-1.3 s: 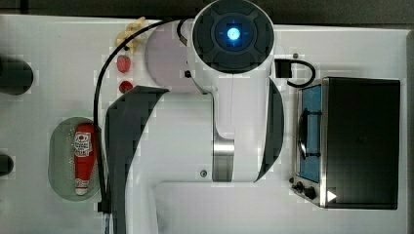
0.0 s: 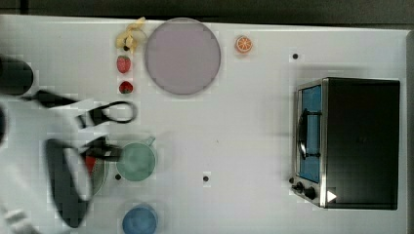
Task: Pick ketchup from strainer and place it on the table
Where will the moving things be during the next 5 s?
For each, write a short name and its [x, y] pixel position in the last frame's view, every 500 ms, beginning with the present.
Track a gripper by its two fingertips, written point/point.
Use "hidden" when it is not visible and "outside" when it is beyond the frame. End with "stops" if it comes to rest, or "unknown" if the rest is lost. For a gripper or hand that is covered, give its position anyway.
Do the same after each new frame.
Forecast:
red ketchup bottle: [85, 157] [85, 157] [85, 157] [86, 157] [87, 157] [81, 163] [75, 165] [79, 155] [121, 124] hidden hidden
gripper: [115, 150]/[77, 138] [56, 159]/[15, 156] [75, 155]/[41, 155] [101, 161]/[72, 160] [96, 152]/[74, 151] [87, 155]/[67, 155] [67, 166]/[46, 162] [73, 162]/[49, 160] [130, 116]/[105, 113] [225, 100]/[200, 94] [256, 117]/[236, 110]

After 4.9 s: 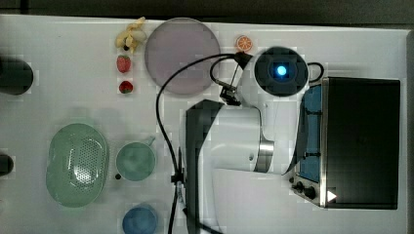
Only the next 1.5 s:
red ketchup bottle: hidden [230, 128] [219, 131] hidden
gripper: [258, 112]/[236, 104] [240, 129]/[220, 123] [222, 134]/[204, 129] [226, 139]/[201, 132]

